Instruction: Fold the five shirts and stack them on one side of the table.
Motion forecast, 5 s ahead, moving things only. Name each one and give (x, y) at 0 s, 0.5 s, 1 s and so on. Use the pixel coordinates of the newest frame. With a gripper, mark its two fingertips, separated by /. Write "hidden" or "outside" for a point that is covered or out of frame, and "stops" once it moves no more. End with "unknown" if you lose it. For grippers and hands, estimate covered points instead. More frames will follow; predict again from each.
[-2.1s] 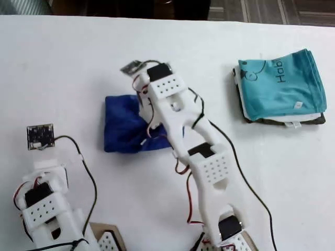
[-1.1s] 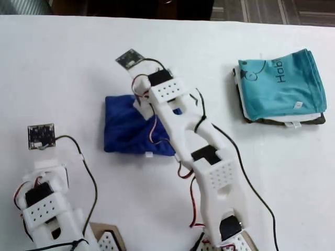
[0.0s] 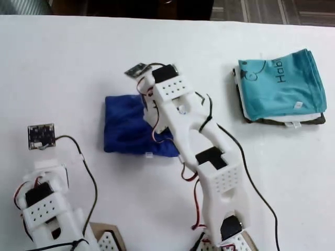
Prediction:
blue folded cloth: (143, 124) (143, 124) (143, 124) (144, 125) (145, 127) (145, 127) (147, 123) (149, 119) stops
right gripper: (160, 132)/(165, 129) (159, 126)/(165, 122) (162, 134)/(168, 130) (162, 136)/(168, 132) (159, 152)/(165, 148) (176, 107)/(186, 102) (177, 102)/(186, 98) (178, 97)/(186, 94) (177, 97)/(184, 94) (174, 101)/(182, 98) (183, 100)/(192, 97)

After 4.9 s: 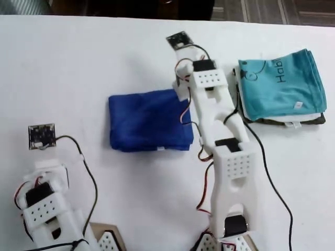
left gripper: (57, 178)/(63, 177) (58, 177)/(64, 176) (69, 159)/(75, 159) (84, 121)/(91, 121) (104, 104)/(110, 105) (112, 107)/(118, 108) (108, 108)/(114, 109) (101, 109)/(107, 110) (97, 115)/(103, 115) (101, 133)/(108, 134) (110, 135)/(115, 133)
right gripper: (184, 99)/(192, 97) (180, 105)/(190, 100) (184, 139)/(194, 133) (184, 147)/(193, 141) (183, 153)/(191, 147) (180, 154)/(186, 149) (181, 152)/(188, 146) (184, 149)/(192, 143) (186, 142)/(196, 136) (183, 119)/(195, 114) (178, 112)/(189, 107)

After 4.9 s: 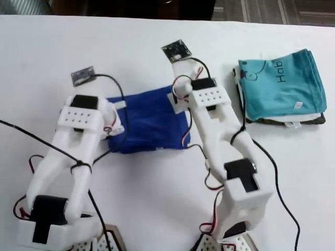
blue folded cloth: (147, 120) (147, 121) (148, 121) (148, 121) (148, 121) (148, 121) (148, 121) (147, 121) (147, 122) (146, 122) (159, 112)
left gripper: (109, 133)/(115, 131) (113, 141)/(119, 140) (114, 146)/(120, 145) (114, 147)/(120, 145) (114, 147)/(120, 145) (111, 139)/(117, 138) (80, 128)/(86, 126) (65, 124)/(71, 122) (60, 126)/(66, 123) (51, 129)/(57, 125) (46, 130)/(51, 126)
right gripper: (178, 112)/(189, 107) (176, 111)/(185, 107) (178, 103)/(186, 99) (175, 104)/(184, 101) (175, 100)/(185, 97) (181, 98)/(195, 95) (173, 110)/(190, 106) (166, 117)/(186, 113) (160, 120)/(181, 115) (159, 119)/(175, 113) (171, 107)/(179, 104)

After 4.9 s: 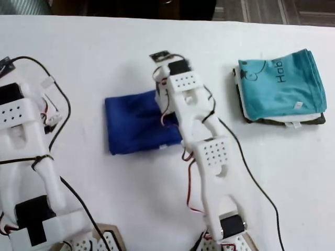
blue folded cloth: (148, 120) (203, 77) (246, 70) (268, 71) (276, 74) (282, 74) (285, 76) (286, 76) (286, 76) stops
right gripper: (165, 114)/(173, 111) (197, 79)/(205, 76) (241, 79)/(248, 75) (274, 80)/(281, 75) (294, 81)/(300, 76) (301, 83)/(307, 78) (302, 85)/(308, 80) (303, 85)/(311, 79) (301, 82)/(312, 76) (291, 76)/(305, 72) (285, 87)/(299, 81)

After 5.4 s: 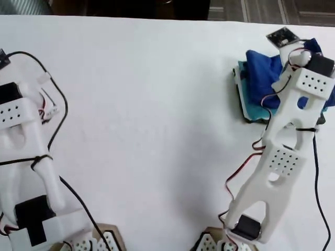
left gripper: (41, 122)/(47, 119) (27, 128)/(32, 124) (12, 133)/(16, 129) (0, 137)/(4, 133) outside outside outside outside outside outside outside
right gripper: (281, 96)/(294, 88) (284, 93)/(296, 88) (286, 89)/(298, 87) (286, 83)/(298, 82) (277, 65)/(288, 63) (263, 53)/(275, 49) (232, 74)/(245, 69) (216, 136)/(228, 129) (219, 164)/(230, 157) (218, 165)/(230, 157) (216, 168)/(228, 161)

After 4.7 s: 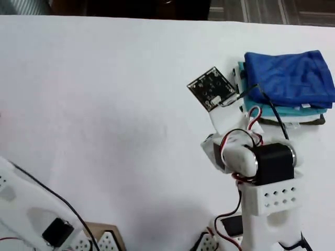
red cloth: hidden (2, 106) (5, 105) (12, 98) (44, 99) (78, 120) (105, 136) (109, 136) (112, 136) (115, 135) (115, 135)
left gripper: outside outside outside outside (9, 76)/(17, 76) (57, 100)/(64, 101) (89, 120)/(97, 122) (65, 122)/(76, 123) (41, 125)/(55, 124) (15, 131)/(29, 128) outside
right gripper: (218, 165)/(230, 157) (215, 170)/(226, 163) (213, 164)/(224, 156) (213, 164)/(224, 156) (213, 164)/(224, 156) (222, 159)/(233, 153) (225, 156)/(236, 151) (204, 158)/(214, 152) (184, 160)/(192, 152) (157, 163)/(164, 153) (122, 176)/(127, 165)

